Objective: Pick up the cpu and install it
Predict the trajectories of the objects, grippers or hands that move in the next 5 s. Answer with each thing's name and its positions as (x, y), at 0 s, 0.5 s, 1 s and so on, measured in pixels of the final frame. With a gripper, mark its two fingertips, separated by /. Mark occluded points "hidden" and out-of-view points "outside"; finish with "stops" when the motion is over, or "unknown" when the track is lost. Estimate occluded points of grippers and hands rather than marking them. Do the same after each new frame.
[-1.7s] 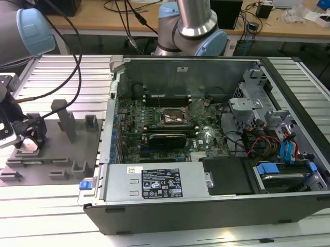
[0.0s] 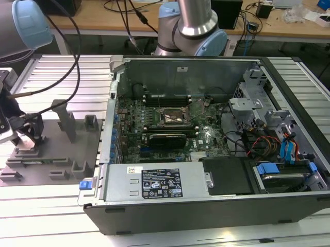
square silver CPU: (26, 143) (23, 140) (20, 137) (18, 134) (14, 129) (10, 125) (6, 120) (3, 115) (2, 110) (1, 104) (0, 99)
gripper: (38, 143)/(21, 144) (36, 140)/(18, 141) (35, 139)/(17, 139) (33, 136)/(15, 136) (31, 133)/(12, 133) (29, 129)/(9, 129) (25, 123)/(5, 124) (20, 116)/outside (17, 111)/outside (13, 106)/outside (9, 99)/outside

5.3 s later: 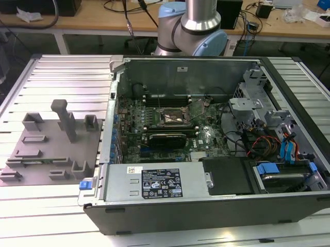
square silver CPU: hidden hidden hidden hidden hidden hidden hidden (1, 46) (10, 46) (19, 46) (32, 47)
gripper: (4, 91)/outside outside outside outside outside outside outside (12, 48)/outside (30, 48)/(3, 49) (39, 48)/(12, 49) (51, 49)/(25, 49)

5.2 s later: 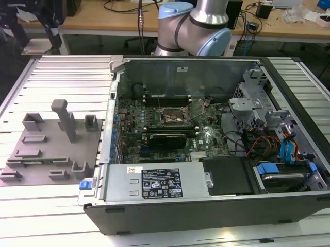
square silver CPU: (38, 47) (52, 47) (67, 47) (82, 47) (93, 47) (101, 47) (111, 47) (124, 47) (137, 52) (148, 55) (156, 59)
gripper: (55, 49)/(29, 49) (65, 49)/(38, 49) (85, 49)/(59, 49) (101, 49)/(76, 50) (109, 49)/(83, 50) (114, 49)/(88, 50) (124, 49)/(99, 50) (138, 50)/(113, 50) (149, 54)/(125, 54) (159, 58)/(135, 58) (168, 61)/(144, 62)

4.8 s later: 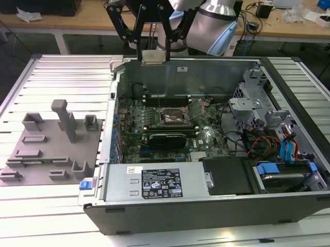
square silver CPU: (154, 58) (160, 61) (169, 66) (173, 71) (176, 80) (175, 86) (174, 88) (173, 89) (173, 90) (174, 91) (175, 93)
gripper: (164, 59)/(141, 60) (171, 63)/(148, 63) (179, 67)/(156, 68) (184, 74)/(162, 75) (186, 82)/(165, 82) (185, 88)/(165, 89) (183, 90)/(164, 91) (181, 90)/(163, 90) (180, 91)/(163, 91) (182, 94)/(166, 94) (182, 94)/(166, 94)

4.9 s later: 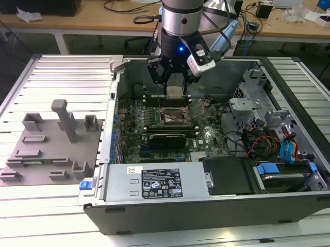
gripper: (182, 94)/(166, 94) (182, 94)/(166, 94) (182, 94)/(166, 95) (183, 95)/(166, 95) (183, 96)/(166, 95) (183, 98)/(167, 94) (183, 99)/(167, 94) (183, 100)/(168, 94) (182, 101)/(169, 94) (181, 103)/(170, 95) (180, 104)/(171, 95)

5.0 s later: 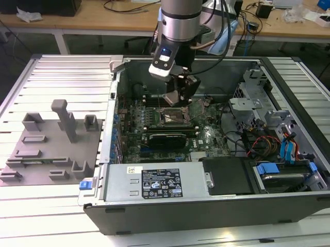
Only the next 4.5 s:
square silver CPU: (173, 98) (173, 98) (173, 99) (173, 100) (173, 102) (173, 104) (173, 107) (173, 108) (173, 111) (172, 114)
gripper: (180, 104)/(171, 95) (179, 105)/(172, 95) (178, 107)/(173, 96) (177, 107)/(174, 96) (177, 109)/(174, 98) (177, 112)/(174, 101) (177, 114)/(174, 104) (177, 116)/(174, 105) (177, 118)/(174, 108) (177, 121)/(174, 111)

